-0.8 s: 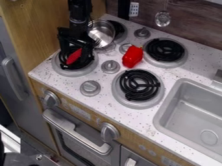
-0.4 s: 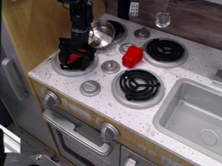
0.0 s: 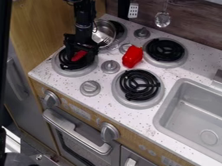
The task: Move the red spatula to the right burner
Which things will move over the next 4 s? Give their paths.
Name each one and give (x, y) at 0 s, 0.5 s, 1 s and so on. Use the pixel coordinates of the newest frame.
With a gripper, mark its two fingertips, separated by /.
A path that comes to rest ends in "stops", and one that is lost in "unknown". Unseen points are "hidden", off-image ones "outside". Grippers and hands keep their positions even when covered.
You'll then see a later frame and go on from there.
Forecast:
red-handled fork: (91, 50) (91, 49) (91, 49) (93, 50) (101, 55) (108, 60) (116, 66) (124, 78) (126, 85)
black robot gripper: (70, 59)/(88, 64) (73, 56)/(90, 61) (76, 53)/(91, 59) (80, 52)/(93, 57) (89, 58)/(100, 62) (97, 64)/(106, 67) (106, 70)/(112, 72) (115, 83)/(121, 85) (116, 88)/(124, 93)

